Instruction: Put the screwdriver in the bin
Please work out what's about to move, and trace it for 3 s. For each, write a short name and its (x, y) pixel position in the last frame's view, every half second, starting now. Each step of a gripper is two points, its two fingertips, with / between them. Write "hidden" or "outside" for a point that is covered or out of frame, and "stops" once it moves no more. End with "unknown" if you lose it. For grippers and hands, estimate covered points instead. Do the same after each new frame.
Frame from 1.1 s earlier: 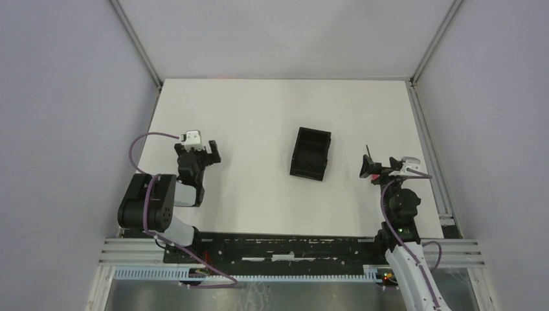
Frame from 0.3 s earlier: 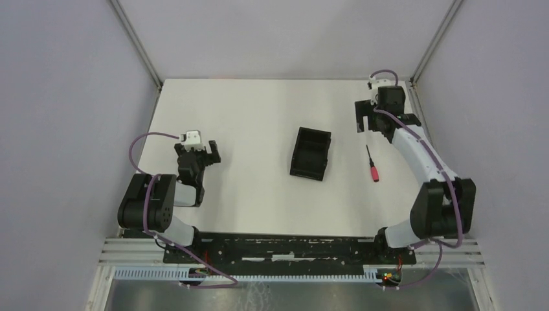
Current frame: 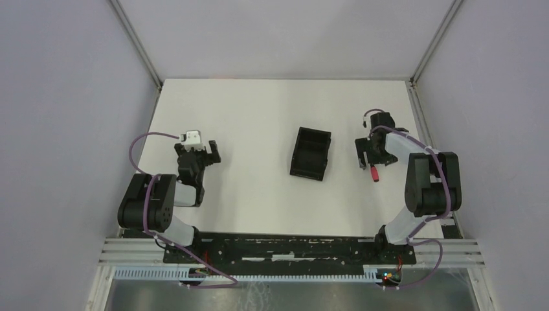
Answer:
red-handled screwdriver: (372, 166) (376, 159) (362, 138) (310, 147) (311, 154) (312, 160) (312, 162)
right gripper: (362, 167)/(386, 164) (373, 157)/(378, 156) (359, 139)/(364, 139) (308, 148)/(313, 147) (309, 145)/(320, 144) (310, 141)/(327, 142) (338, 166)/(362, 167)

